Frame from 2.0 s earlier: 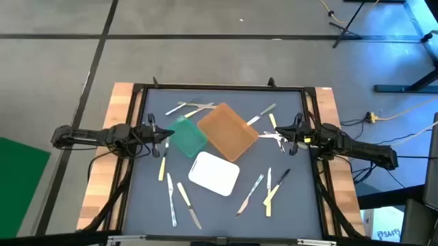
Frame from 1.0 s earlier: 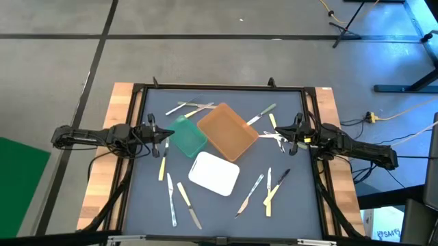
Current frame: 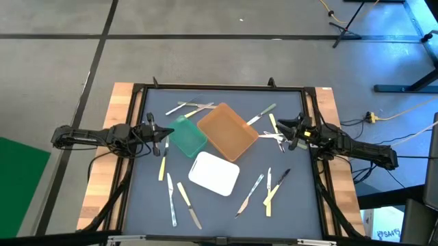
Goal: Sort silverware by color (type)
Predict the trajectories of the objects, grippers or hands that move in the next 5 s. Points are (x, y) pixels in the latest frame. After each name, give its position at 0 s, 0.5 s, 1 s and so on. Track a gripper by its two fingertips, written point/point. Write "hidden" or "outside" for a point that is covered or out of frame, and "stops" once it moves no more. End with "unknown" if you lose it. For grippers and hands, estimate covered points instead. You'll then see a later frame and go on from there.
robot's right gripper: (276, 126)/(278, 121) (279, 125)/(282, 116) (277, 124)/(282, 115) (284, 128)/(290, 118) (289, 130)/(292, 121) (289, 134)/(291, 124) (289, 136)/(291, 126) (289, 135)/(291, 126) (288, 136)/(290, 127) (288, 135)/(289, 130) (288, 134)/(288, 132)

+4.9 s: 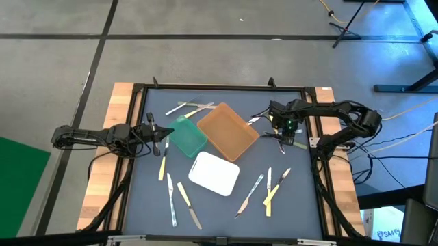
knife with blue-white patterned handle: (281, 134) (281, 131) (281, 129) (279, 119) (268, 105) (243, 106) (228, 116) (227, 123) (230, 128) (228, 130) (227, 131)
robot's right gripper: (288, 134)/(288, 131) (288, 133)/(288, 133) (289, 131)/(289, 131) (287, 122)/(287, 121) (275, 110)/(275, 110) (249, 113)/(249, 113) (234, 125)/(234, 125) (232, 129)/(232, 129) (236, 133)/(236, 132) (235, 134)/(236, 134) (236, 137)/(236, 137)

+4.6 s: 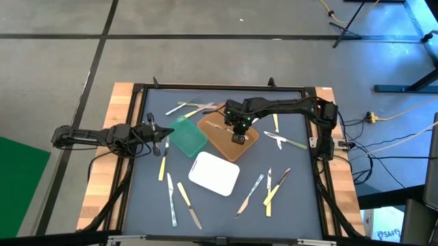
robot's left gripper: (175, 130)/(175, 130) (175, 130)/(175, 130) (175, 130)/(175, 130) (175, 130)/(175, 130) (175, 130)/(175, 130) (173, 125)/(174, 128) (163, 111)/(166, 115) (161, 100)/(164, 104) (180, 91)/(182, 94) (181, 98)/(183, 100) (177, 108)/(179, 110)
robot's right gripper: (235, 134)/(235, 134) (236, 137)/(236, 137) (235, 137)/(235, 136) (235, 139)/(236, 135) (233, 137)/(234, 132) (236, 130)/(237, 126) (232, 123)/(234, 118) (243, 119)/(244, 113) (252, 125)/(252, 119) (250, 129)/(250, 123) (250, 130)/(251, 124)

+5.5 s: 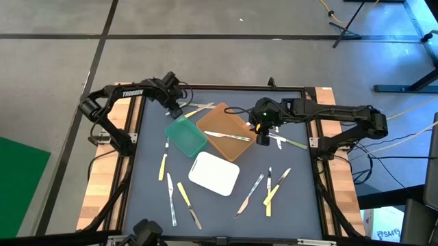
knife with blue-white patterned handle: (183, 105) (181, 106) (181, 105) (181, 105) (181, 103) (194, 95) (207, 87) (218, 87) (221, 96) (225, 105) (226, 107)
robot's left gripper: (176, 108)/(178, 111) (174, 111)/(176, 114) (175, 112)/(175, 113) (175, 112)/(176, 113) (177, 108)/(177, 109) (188, 102)/(189, 102) (203, 96)/(204, 96) (218, 98)/(218, 99) (225, 103)/(225, 104) (227, 112)/(227, 114) (228, 114)/(228, 116)
robot's right gripper: (250, 130)/(251, 124) (250, 130)/(251, 124) (250, 130)/(251, 124) (250, 130)/(251, 124) (247, 128)/(247, 122) (243, 124)/(244, 117) (239, 109)/(241, 103) (233, 101)/(236, 95) (228, 105)/(231, 98) (223, 112)/(224, 105) (223, 114)/(223, 107)

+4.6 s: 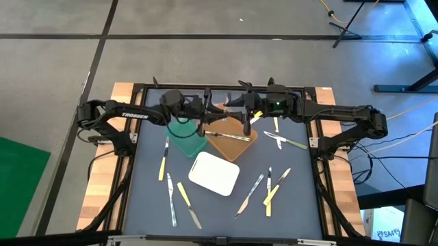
knife with blue-white patterned handle: (226, 107) (226, 107) (227, 108) (227, 108) (228, 109) (230, 111) (229, 119) (228, 129) (227, 136) stops
robot's left gripper: (228, 114)/(227, 116) (228, 114)/(228, 116) (228, 114)/(228, 116) (228, 112)/(228, 115) (228, 115)/(228, 122) (222, 125)/(222, 130) (218, 129)/(218, 135) (204, 129)/(203, 135) (194, 120)/(195, 126) stops
robot's right gripper: (223, 113)/(224, 106) (223, 114)/(223, 108) (223, 112)/(223, 111) (223, 111)/(223, 111) (225, 114)/(225, 114) (229, 113)/(229, 113) (229, 126)/(229, 126) (232, 131)/(232, 131) (230, 133)/(230, 133) stops

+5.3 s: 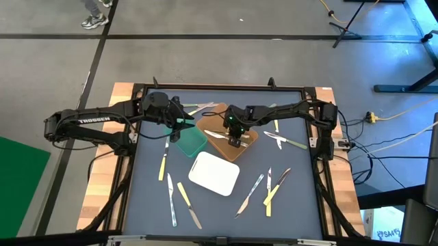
robot's left gripper: (194, 119)/(195, 125) (194, 119)/(195, 125) (191, 104)/(192, 110) (186, 93)/(187, 99) (182, 90)/(184, 95) (185, 94)/(187, 99) (185, 96)/(187, 101) (186, 97)/(188, 101) (188, 101)/(189, 105) stops

